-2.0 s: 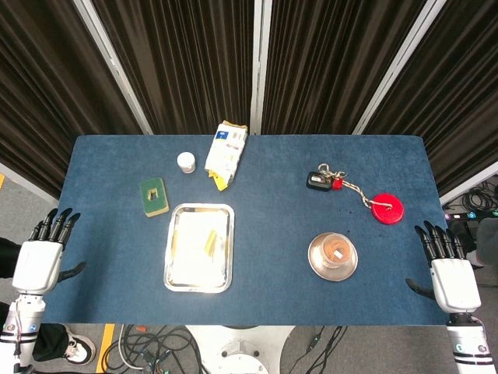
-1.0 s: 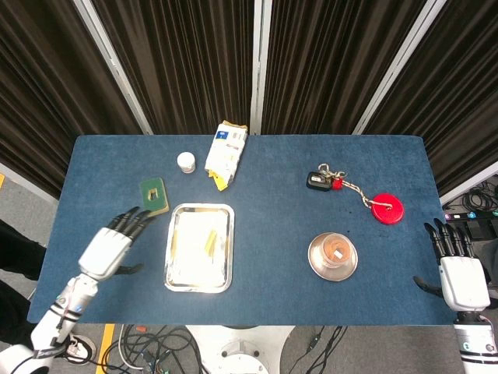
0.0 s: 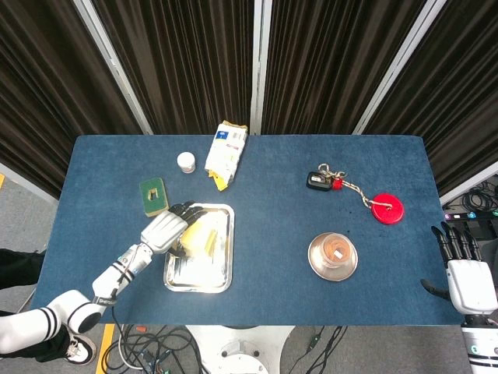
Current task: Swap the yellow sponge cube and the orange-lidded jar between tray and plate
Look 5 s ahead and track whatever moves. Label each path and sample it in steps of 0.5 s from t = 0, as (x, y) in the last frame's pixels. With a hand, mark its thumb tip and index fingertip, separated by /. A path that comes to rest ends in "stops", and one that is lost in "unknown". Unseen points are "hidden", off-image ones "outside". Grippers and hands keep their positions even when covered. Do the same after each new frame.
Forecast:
yellow sponge cube: (196, 239) (205, 234) (237, 221) (263, 211) (267, 210) stops
orange-lidded jar: (335, 250) (335, 250) (335, 250) (335, 250) (335, 250) (335, 250) (335, 250) (335, 250) (332, 251) (297, 250) (265, 254)
left robot hand: (184, 253)/(207, 212) (198, 247)/(217, 217) (230, 233)/(250, 205) (256, 224)/(276, 196) (256, 220)/(282, 184) (220, 222)/(245, 182) (154, 235)/(167, 187) (134, 244)/(140, 193) (124, 250)/(127, 197) (103, 260)/(103, 205) (94, 261)/(91, 207)
right robot hand: (421, 280)/(432, 227) (425, 281)/(438, 227) (432, 281)/(449, 228) (433, 281)/(452, 228) (429, 282)/(446, 228) (403, 274)/(408, 221) (361, 271)/(350, 221) (342, 272)/(325, 224) (332, 269)/(319, 233) (301, 266)/(285, 233) (269, 271)/(251, 240)

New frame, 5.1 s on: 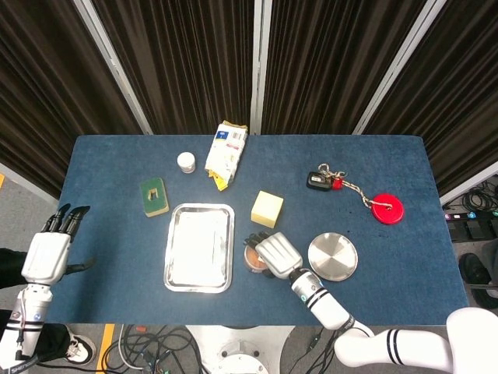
yellow sponge cube: (267, 210) (267, 210) (267, 210) (267, 210) (264, 205) (285, 204) (352, 247) (338, 255) stops
left robot hand: (93, 260)/(89, 206) (95, 261)/(90, 207) (94, 262)/(89, 208) (96, 263)/(92, 211) (94, 265)/(90, 213) (97, 263)/(95, 210) (107, 265)/(110, 210) (106, 265)/(109, 210) (106, 264)/(109, 210) (129, 267)/(139, 214) (181, 273)/(205, 229)
right robot hand: (263, 272)/(244, 242) (270, 265)/(245, 219) (282, 226)/(267, 176) (267, 227)/(255, 181) (262, 217)/(254, 181) (284, 217)/(277, 188) (349, 261)/(344, 231) (338, 267)/(330, 235) (339, 270)/(328, 228) (362, 258)/(359, 204) (397, 230)/(417, 171)

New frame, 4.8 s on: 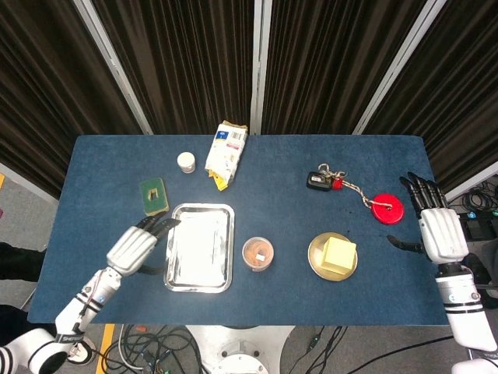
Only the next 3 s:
orange-lidded jar: (258, 254) (258, 254) (258, 254) (257, 254) (254, 253) (238, 243) (209, 238)
left robot hand: (162, 270)/(181, 221) (211, 278)/(242, 241) (234, 278)/(276, 249) (242, 274)/(282, 250) (248, 269)/(273, 249) (232, 258)/(257, 235) (205, 250)/(227, 227)
right robot hand: (387, 236)/(400, 178) (412, 220)/(444, 161) (425, 219)/(460, 161) (429, 222)/(462, 164) (428, 221)/(461, 164) (425, 222)/(457, 163) (419, 224)/(447, 166)

